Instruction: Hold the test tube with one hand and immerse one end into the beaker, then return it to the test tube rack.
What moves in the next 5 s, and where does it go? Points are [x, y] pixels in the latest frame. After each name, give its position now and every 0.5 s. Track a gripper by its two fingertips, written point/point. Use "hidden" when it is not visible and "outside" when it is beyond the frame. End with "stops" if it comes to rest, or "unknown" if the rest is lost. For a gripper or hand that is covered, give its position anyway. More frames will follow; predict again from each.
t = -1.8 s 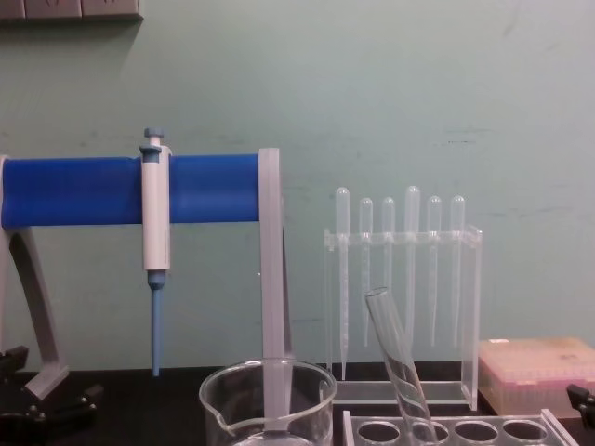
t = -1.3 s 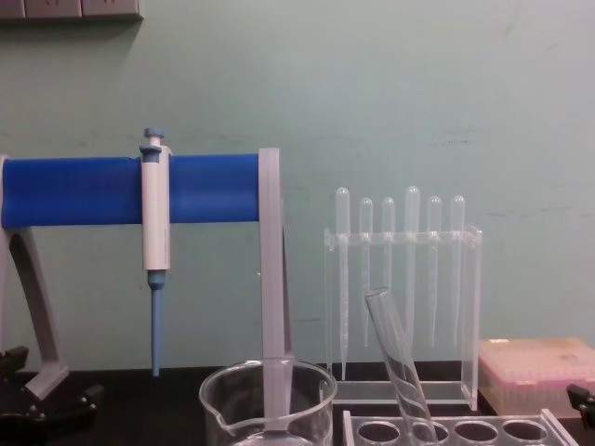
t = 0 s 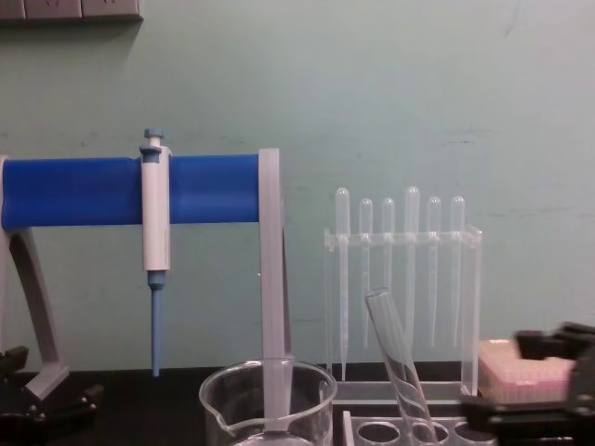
glass test tube: [415, 409] [415, 409] [417, 401] [431, 362] [444, 325] [449, 298] [454, 276] stops
robot's right gripper: [468, 414]/[517, 347] [382, 419]/[429, 352] [366, 394]/[399, 352] [380, 373]/[392, 359] [422, 249]/[436, 243] [424, 233]/[439, 227] stops

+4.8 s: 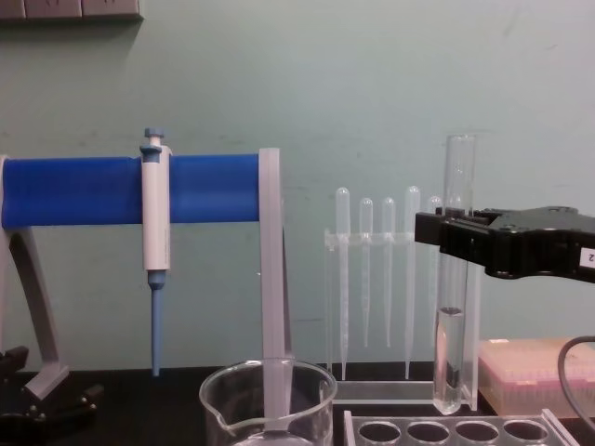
glass test tube: [454, 274] [454, 274] [454, 274] [454, 274] [440, 263] [317, 229] [286, 321] [272, 373] [271, 383] stops
robot's right gripper: [425, 229]/[440, 224] [425, 229]/[440, 224] [425, 230]/[440, 224] [425, 229]/[440, 224] [406, 214]/[421, 209] [286, 187]/[302, 183] [247, 283]/[262, 276] [238, 346]/[252, 336] stops

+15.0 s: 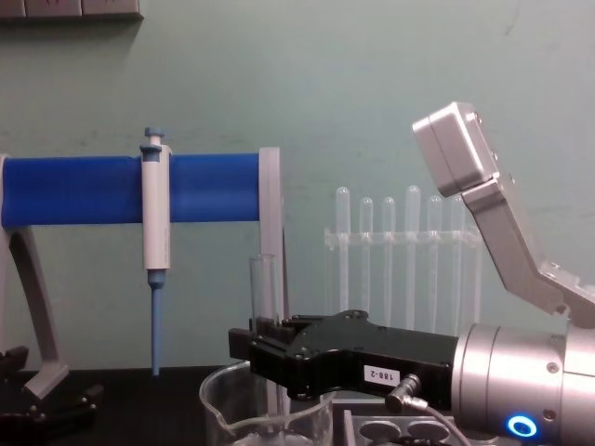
glass test tube: [271, 381] [271, 376] [274, 329] [311, 201] [409, 201] [443, 296] [435, 341] [427, 374] [420, 397] [417, 407] [416, 407]
robot's right gripper: [239, 343]/[254, 333] [239, 342]/[254, 333] [240, 287]/[255, 279] [282, 136]/[298, 132] [392, 160]/[407, 154] [416, 259]/[430, 250] [399, 293]/[413, 285] [394, 338]/[408, 327] [395, 378]/[415, 359] [530, 398]/[582, 361] outside

